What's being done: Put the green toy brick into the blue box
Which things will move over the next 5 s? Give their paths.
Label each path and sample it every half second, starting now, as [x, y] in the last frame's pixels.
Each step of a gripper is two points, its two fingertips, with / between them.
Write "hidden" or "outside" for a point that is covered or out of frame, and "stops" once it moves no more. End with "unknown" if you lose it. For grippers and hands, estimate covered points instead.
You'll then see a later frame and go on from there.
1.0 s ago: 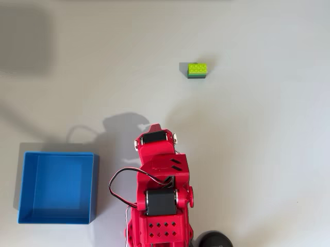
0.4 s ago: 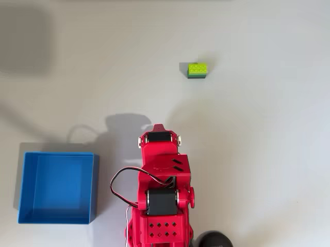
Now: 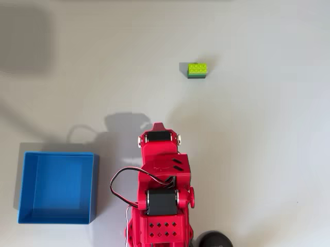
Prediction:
red robot gripper: [158, 123]/[159, 129] [167, 114]/[167, 120] [186, 98]/[185, 105] [198, 65]/[195, 92] [201, 55]/[196, 85] [200, 59]/[196, 81] [196, 65]/[194, 78] [188, 63]/[186, 77] [171, 70]/[171, 84] [119, 110]/[124, 121] [66, 150]/[76, 158]

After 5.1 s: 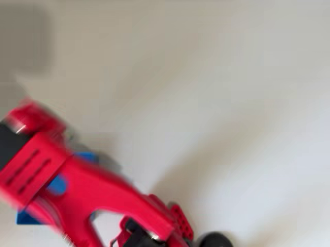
red robot gripper: [56, 158]/[67, 166] [49, 164]/[62, 171] [42, 169]/[58, 176] [37, 171]/[57, 179] [36, 165]/[59, 175] [40, 153]/[61, 165] [44, 140]/[63, 154] [83, 110]/[94, 126] [139, 110]/[141, 118] [149, 131]/[151, 137] [152, 132]/[153, 137]

